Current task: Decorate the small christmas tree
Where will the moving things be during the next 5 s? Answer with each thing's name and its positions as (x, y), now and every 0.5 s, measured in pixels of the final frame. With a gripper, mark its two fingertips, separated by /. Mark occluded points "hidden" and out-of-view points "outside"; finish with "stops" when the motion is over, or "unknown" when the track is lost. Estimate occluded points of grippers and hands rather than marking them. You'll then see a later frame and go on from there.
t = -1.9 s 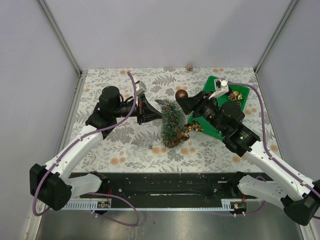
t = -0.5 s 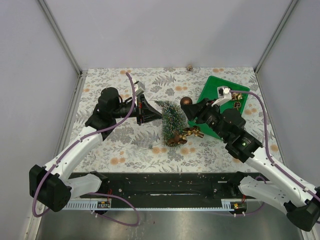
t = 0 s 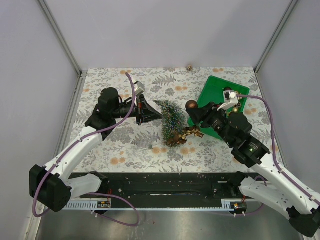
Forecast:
large matte brown bauble: (191, 106) (189, 113) (186, 117) (182, 106) hidden hidden hidden hidden hidden hidden hidden
robot's right gripper: (188, 109)/(194, 109) (185, 113)/(192, 114) (186, 115)/(195, 115) (196, 105)/(209, 107) (223, 90)/(238, 99) (227, 101)/(240, 109) (233, 100)/(244, 107) (231, 102)/(239, 108) (231, 109)/(238, 115) (233, 108)/(239, 112) (233, 107)/(238, 111)

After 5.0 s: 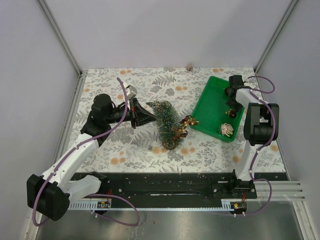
gold bauble: hidden hidden (213, 94) (194, 103) (186, 102) (184, 101) (181, 101) (180, 102) (180, 104) (180, 106) (180, 107)
small shiny dark red bauble: (233, 114) (227, 113) (216, 113) hidden hidden hidden hidden hidden hidden hidden hidden
robot's right gripper: (233, 107)/(238, 111) (219, 96)/(225, 99) (211, 95)/(216, 98) (192, 105)/(197, 106) (184, 103)/(189, 104) (181, 102)/(186, 103) (178, 102)/(183, 104) (179, 104)/(184, 105) (182, 108)/(187, 109) (180, 109)/(185, 110) (178, 109)/(183, 110)

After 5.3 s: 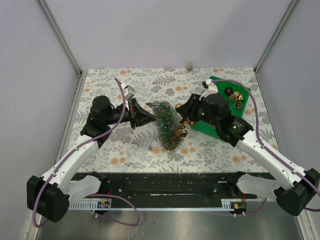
robot's left gripper: (157, 118)/(157, 118) (157, 118)/(157, 118) (157, 118)/(157, 118) (156, 118)/(156, 118) (153, 118)/(155, 123) stops
robot's right gripper: (177, 109)/(183, 110) (180, 108)/(186, 109) (181, 109)/(190, 110) (192, 98)/(204, 101) (210, 95)/(223, 101) (210, 95)/(223, 101) (223, 99)/(235, 107) (227, 106)/(236, 114) (219, 108)/(227, 114) (217, 110)/(223, 115) (211, 112)/(220, 117)

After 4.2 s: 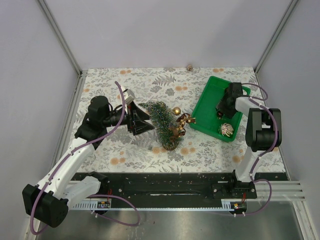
small shiny dark red bauble: (219, 114) (218, 114) (217, 114) (217, 114) (217, 113) (217, 113) (216, 111) (212, 99) (194, 96) (184, 96) (176, 98)
robot's left gripper: (151, 118)/(155, 126) (151, 117)/(155, 125) (151, 116)/(155, 125) (151, 116)/(155, 125) (152, 116)/(155, 124) (151, 117)/(155, 125) (152, 116)/(155, 124) (153, 113)/(155, 120) (154, 114)/(156, 119) (155, 114)/(156, 118) (156, 114)/(156, 116)
robot's right gripper: (217, 110)/(225, 115) (216, 111)/(223, 115) (212, 113)/(220, 117) (214, 109)/(221, 112) (213, 112)/(221, 115) (214, 113)/(220, 115) (214, 109)/(220, 112) (209, 96)/(215, 99) (189, 93)/(194, 95) (180, 91)/(185, 94) (172, 95)/(177, 98)

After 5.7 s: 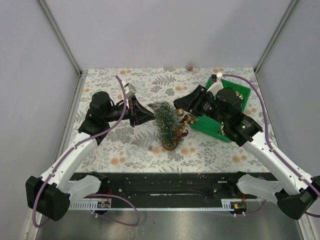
small shiny dark red bauble: (177, 104) (175, 102) (174, 98) (172, 101) (173, 102) (174, 102) (174, 103) (175, 107) (177, 110) (179, 110) (179, 113)
robot's right gripper: (175, 101)/(179, 103) (172, 99)/(177, 102) (172, 94)/(178, 96) (169, 98)/(174, 100) (169, 99)/(174, 101) (172, 99)/(178, 101) (172, 99)/(178, 101) (171, 104)/(176, 105) (176, 106)/(181, 108) (177, 107)/(182, 109) (177, 111)/(183, 112)

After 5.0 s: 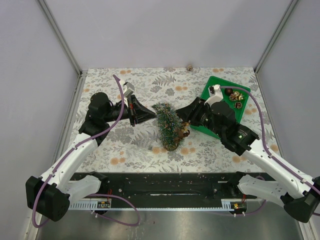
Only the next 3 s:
gold bauble: hidden hidden hidden (181, 113) (178, 112) (176, 111) (174, 110)
small shiny dark red bauble: (179, 113) (180, 111) (192, 124) (206, 139) (205, 153) (205, 168) (204, 177)
robot's left gripper: (157, 115)/(157, 115) (157, 116)/(157, 116) (157, 115)/(157, 115) (156, 115)/(156, 115) (144, 109)/(150, 121) (137, 114)/(146, 126) (120, 114)/(134, 124)
robot's right gripper: (177, 111)/(183, 112) (178, 108)/(184, 109) (177, 108)/(185, 110) (181, 108)/(189, 110) (183, 108)/(193, 110) (187, 105)/(198, 108) (188, 109)/(204, 112)

